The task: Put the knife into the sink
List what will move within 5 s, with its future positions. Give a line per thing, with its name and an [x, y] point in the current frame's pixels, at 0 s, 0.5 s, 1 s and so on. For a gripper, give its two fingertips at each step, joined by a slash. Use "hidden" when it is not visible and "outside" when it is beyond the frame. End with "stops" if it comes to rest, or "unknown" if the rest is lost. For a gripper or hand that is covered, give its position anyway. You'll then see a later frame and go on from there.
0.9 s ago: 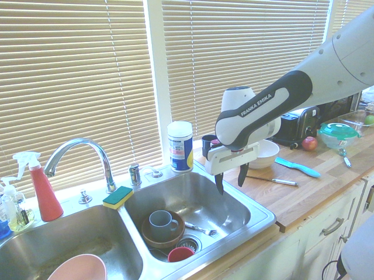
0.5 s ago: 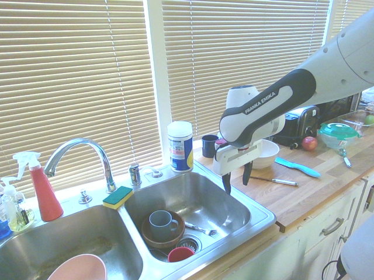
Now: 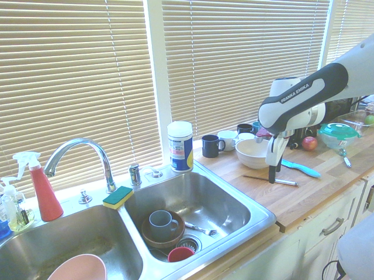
silver metal knife: [271, 180] [271, 180] [271, 180] [271, 180] [271, 180] [271, 180] [271, 181] [270, 179] [263, 172] [245, 169] [217, 183]
Franka robot gripper: [272, 183]/[278, 171] [284, 182]/[289, 171] [285, 185]/[289, 174] [285, 188]/[290, 177] [286, 189]/[290, 179] [286, 188]/[289, 180] [286, 187]/[288, 182] [284, 185]/[286, 182] [276, 179]/[279, 176] [256, 178]/[260, 175] [225, 194]/[230, 191]

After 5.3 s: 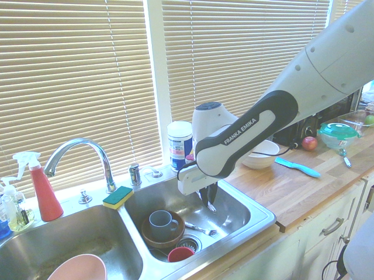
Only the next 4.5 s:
silver metal knife: [200, 194] [198, 202] [196, 209] [194, 215] [193, 221] [193, 224] [193, 228] stops
Franka robot gripper: [206, 206]/[212, 204] [203, 213]/[208, 211] [200, 221]/[205, 219] [199, 226]/[204, 225] [198, 232]/[202, 230] [198, 235]/[202, 233] [198, 238]/[202, 236] [197, 239]/[204, 236] [193, 236]/[208, 230] [191, 224]/[209, 216]

